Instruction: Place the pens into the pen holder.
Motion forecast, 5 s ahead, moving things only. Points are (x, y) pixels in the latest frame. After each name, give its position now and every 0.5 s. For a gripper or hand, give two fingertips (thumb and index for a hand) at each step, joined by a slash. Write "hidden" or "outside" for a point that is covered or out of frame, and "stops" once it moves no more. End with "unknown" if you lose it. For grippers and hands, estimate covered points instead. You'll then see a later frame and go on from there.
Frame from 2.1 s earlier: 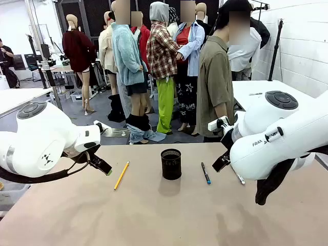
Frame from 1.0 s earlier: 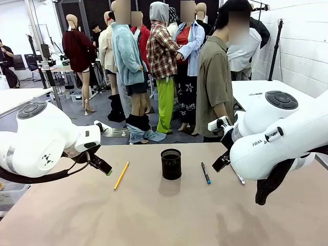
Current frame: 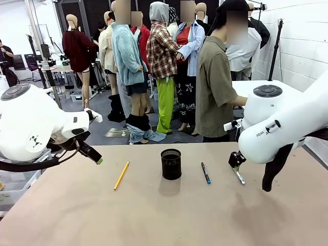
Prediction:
silver and white pen: (236, 173) (236, 173) (236, 173) (236, 173) (236, 173) (236, 173) (235, 172) (221, 153) (204, 134) (187, 130) (175, 135)
short yellow pencil: hidden hidden hidden (255, 77) (253, 63) (252, 65) (247, 68) (245, 68) (244, 68) (244, 70) hidden
hand on the left: outside outside outside (250, 80)/(252, 81) (246, 68)/(249, 68) (246, 71)/(248, 71) (244, 72)/(246, 72) outside outside outside outside
robot's right gripper: (256, 159)/(237, 168) (253, 166)/(234, 173) (253, 166)/(234, 172) (250, 167)/(230, 172) (247, 169)/(231, 174) (240, 173)/(234, 174) (238, 173)/(235, 173) (225, 157)/(223, 158) (198, 127)/(197, 127) (188, 139)/(188, 140) (176, 134)/(175, 135)

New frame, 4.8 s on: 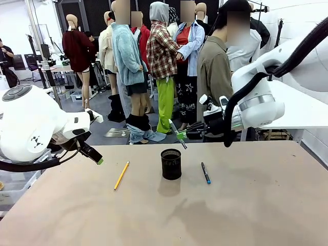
silver and white pen: (178, 134) (171, 135) (166, 137) (166, 146) (168, 158) stops
short yellow pencil: hidden hidden hidden hidden hidden hidden hidden hidden hidden (234, 76) (221, 80)
red pen: hidden hidden hidden hidden hidden hidden hidden hidden hidden (232, 77) (219, 83)
gray pen with green accent: hidden (255, 94) (255, 94) (255, 94) (255, 94) hidden hidden hidden hidden (231, 78) (219, 83)
hand on the left: outside outside outside outside (253, 95)/(256, 95) outside outside outside outside (228, 84)/(231, 86) (206, 99)/(207, 102)
hand on the right: outside outside outside outside outside outside outside outside outside (232, 76)/(235, 79) (219, 80)/(221, 83)
robot's left gripper: (101, 163)/(87, 153) (101, 163)/(87, 153) (101, 163)/(87, 153) (101, 163)/(87, 153) (101, 163)/(87, 153) (101, 163)/(87, 153) (101, 163)/(87, 153) (103, 160)/(88, 150) (119, 156)/(101, 151) (128, 160)/(109, 156) (133, 168)/(115, 166)
robot's right gripper: (179, 136)/(179, 137) (172, 137)/(172, 138) (166, 138)/(166, 139) (167, 142)/(166, 144) (172, 140)/(168, 146) (171, 139)/(168, 147) (172, 139)/(168, 146) (210, 128)/(200, 136) (262, 155)/(244, 162) (284, 158)/(262, 161) (282, 171)/(261, 175)

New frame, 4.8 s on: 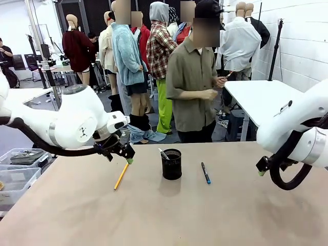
long yellow pencil: (121, 176) (121, 176) (121, 176) (121, 176) (121, 175) (124, 174) (131, 168) (141, 160) (144, 158) (143, 157) (141, 153)
short yellow pencil: (225, 77) (215, 85) (207, 93) (208, 100) (196, 102) (195, 104) (195, 107) (196, 112) (191, 114) (184, 124) (177, 139)
red pen: (223, 80) (214, 86) (207, 93) (209, 99) (197, 101) (195, 103) (195, 106) (196, 112) (191, 115) (184, 125) (176, 142)
gray pen with green accent: (222, 80) (213, 88) (206, 95) (207, 101) (196, 104) (194, 106) (194, 108) (194, 112) (190, 116) (182, 126) (174, 141)
hand on the left: (215, 92)/(217, 94) (193, 110)/(193, 115) (173, 128)/(171, 134) (161, 141)/(158, 146) (150, 144)/(147, 148) (149, 145)/(147, 149) (165, 131)/(165, 138) (189, 111)/(194, 119) (190, 110)/(194, 116) (183, 119)/(187, 124) (175, 136)/(179, 139)
hand on the right: (223, 77)/(227, 80) (212, 85)/(212, 88) (204, 92)/(201, 95) (205, 97)/(203, 102) (193, 100)/(191, 105) (191, 102)/(189, 107) (193, 104)/(189, 109) (197, 107)/(193, 114) (201, 117)/(199, 124) (208, 127)/(207, 134) (215, 135)/(217, 140)
robot's left gripper: (131, 163)/(112, 159) (127, 175)/(109, 172) (128, 181)/(111, 177) (126, 180)/(113, 177) (122, 179)/(117, 178) (122, 179)/(120, 179) (131, 171)/(130, 171) (142, 163)/(141, 162) (143, 164)/(142, 164) (145, 165)/(144, 165) (143, 159)/(144, 159)

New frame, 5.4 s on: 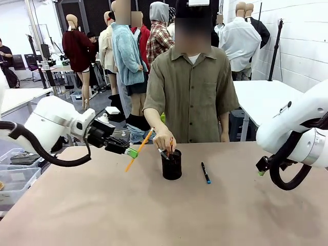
long yellow pencil: (139, 150) (90, 138) (68, 129) (87, 124) (106, 118) (118, 118) (127, 121) (141, 123) (162, 125) (172, 128) (175, 133)
short yellow pencil: (171, 151) (174, 156) (175, 159) stops
red pen: (170, 155) (172, 159) (174, 161) stops
hand on the left: (169, 149)/(173, 150) (172, 131)/(176, 131) (170, 123)/(174, 123) (161, 132)/(162, 134) (153, 140)/(151, 144) (153, 143)/(151, 148) (161, 143)/(158, 147) (165, 142)/(163, 146) (165, 141)/(162, 146) (161, 141)/(158, 146) (159, 141)/(156, 146)
hand on the right: (221, 141)/(224, 145) (221, 141)/(224, 145) (219, 140)/(223, 145) (216, 141)/(219, 145) (213, 141)/(216, 145) (213, 140)/(217, 144) (217, 139)/(220, 143) (220, 138)/(223, 142) (218, 139)/(221, 143) (212, 139)/(215, 143) (211, 139)/(214, 143)
robot's left gripper: (137, 157)/(138, 156) (90, 145)/(91, 145) (57, 139)/(58, 139) (76, 129)/(77, 129) (103, 127)/(104, 127) (127, 126)/(128, 125) (124, 125)/(124, 124) (142, 135)/(143, 134) (163, 131)/(163, 130) (173, 135)/(174, 134) (176, 139)/(176, 138)

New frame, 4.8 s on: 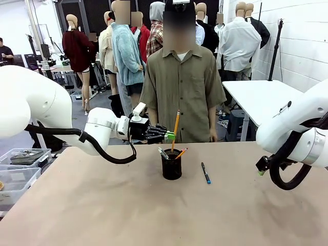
long yellow pencil: (175, 132) (175, 134) (177, 156) stops
robot's left gripper: (176, 138)/(176, 137) (175, 140)/(176, 138) (173, 142)/(176, 136) (153, 136)/(157, 128) (105, 132)/(103, 126) (88, 134)/(82, 130) (89, 132)/(84, 128) stops
robot's right gripper: (282, 169)/(261, 173) (282, 169)/(261, 173) (282, 169)/(261, 173) (282, 169)/(261, 173) (282, 169)/(261, 173) (282, 169)/(261, 173) (281, 169)/(261, 173) (252, 148)/(234, 153) (228, 151)/(211, 156) (222, 159)/(204, 164) (222, 165)/(204, 169)

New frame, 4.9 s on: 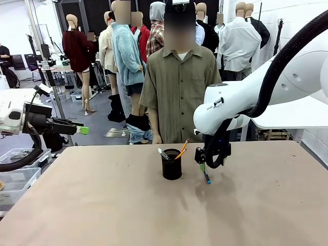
black pen with blue end: (206, 173) (206, 173) (206, 173) (207, 173) (209, 172) (208, 170) (201, 156) (194, 143) (186, 130) (176, 122) (172, 120)
robot's right gripper: (222, 165)/(204, 170) (219, 169)/(201, 174) (218, 169)/(200, 173) (215, 173)/(204, 175) (211, 174)/(209, 174) (212, 172)/(210, 173) (221, 150)/(219, 150) (199, 138)/(198, 139) (191, 136)/(191, 137) (176, 125)/(176, 126) (175, 128)/(175, 129)

